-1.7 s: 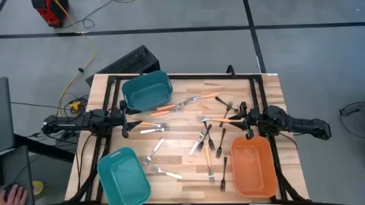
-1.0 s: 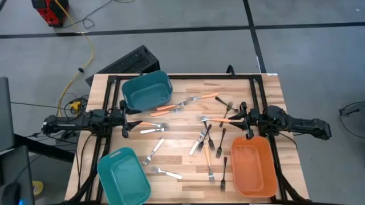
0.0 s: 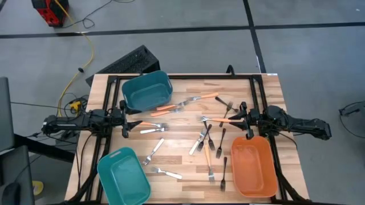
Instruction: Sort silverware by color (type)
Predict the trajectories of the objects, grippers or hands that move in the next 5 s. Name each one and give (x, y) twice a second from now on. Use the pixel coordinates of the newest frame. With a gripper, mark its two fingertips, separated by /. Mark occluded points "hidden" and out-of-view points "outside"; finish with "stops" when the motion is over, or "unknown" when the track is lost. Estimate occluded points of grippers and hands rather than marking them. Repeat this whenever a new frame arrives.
left gripper: (143, 121)/(142, 112) (143, 121)/(142, 111) (143, 121)/(142, 111) (142, 119)/(141, 110) (139, 116)/(138, 107) (135, 109)/(133, 101) stops
right gripper: (228, 118)/(229, 123) (229, 117)/(230, 122) (230, 116)/(231, 121) (235, 100)/(235, 105) (238, 87)/(235, 92) (236, 82)/(230, 89) (235, 92)/(231, 97) (235, 99)/(231, 104) (234, 104)/(229, 108) stops

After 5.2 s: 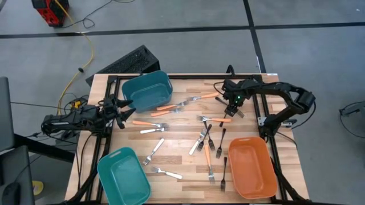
dark metal fork: (229, 106) (230, 106) (230, 106) (230, 106) (231, 106) (232, 102) (230, 99) (226, 101) (228, 110) (238, 129) (248, 148)
right gripper: (233, 105)/(229, 110) (232, 106)/(230, 109) (232, 106)/(230, 108) (232, 106)/(230, 108) (232, 105)/(230, 107) (233, 101)/(231, 104) (233, 99)/(231, 102) (230, 102)/(228, 104) (232, 112)/(229, 114) (242, 131)/(239, 132) (251, 149)/(248, 150)

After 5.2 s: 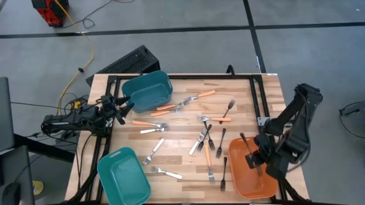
dark metal fork: (251, 154) (248, 163) (247, 165) (247, 166) (246, 167) (242, 169) stops
right gripper: (253, 154)/(250, 155) (249, 163)/(247, 164) (249, 164)/(246, 166) (248, 165)/(245, 167) (248, 166)/(244, 168) (249, 165)/(241, 168) (248, 162)/(240, 166) (244, 153)/(236, 157) (231, 134)/(226, 140) (218, 117)/(216, 124) (217, 113)/(216, 120)

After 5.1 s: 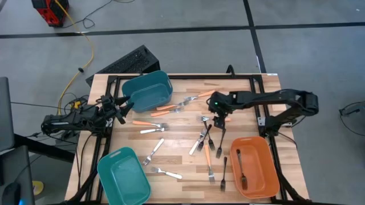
orange-handled fork: (214, 119) (214, 119) (214, 119) (214, 117) (196, 105) (179, 91) (164, 84) (160, 87) (160, 89) stops
right gripper: (217, 112)/(216, 119) (217, 116)/(216, 122) (218, 117)/(217, 121) (217, 116)/(217, 119) (200, 104)/(199, 107) (181, 90)/(181, 93) (166, 83)/(165, 86) (160, 85)/(159, 88) (160, 88)/(159, 90) stops

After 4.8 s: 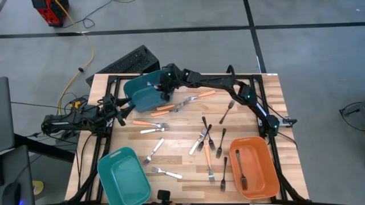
orange-handled fork: (160, 90) (160, 91) (156, 96) (153, 100) stops
right gripper: (160, 88)/(159, 91) (160, 89)/(158, 92) (160, 90)/(158, 95) (160, 91)/(159, 98) (161, 90)/(160, 97) (161, 103)/(159, 110) (160, 117)/(159, 124) (159, 120)/(160, 126) (157, 123)/(160, 129) (155, 127)/(159, 133) (154, 136)/(160, 140)

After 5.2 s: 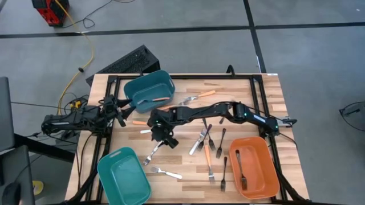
white-handled fork: (153, 151) (153, 151) (153, 151) (153, 151) (153, 151) (152, 150) (151, 147) (153, 144) (154, 140) (153, 136) (150, 135)
right gripper: (153, 139)/(160, 143) (153, 142)/(160, 147) (153, 146)/(160, 150) (154, 145)/(160, 148) (155, 146)/(159, 149) (155, 145)/(158, 147) (155, 143)/(157, 146) (157, 141)/(158, 143) (157, 137)/(158, 140) (156, 134)/(157, 137) (154, 133)/(155, 136)

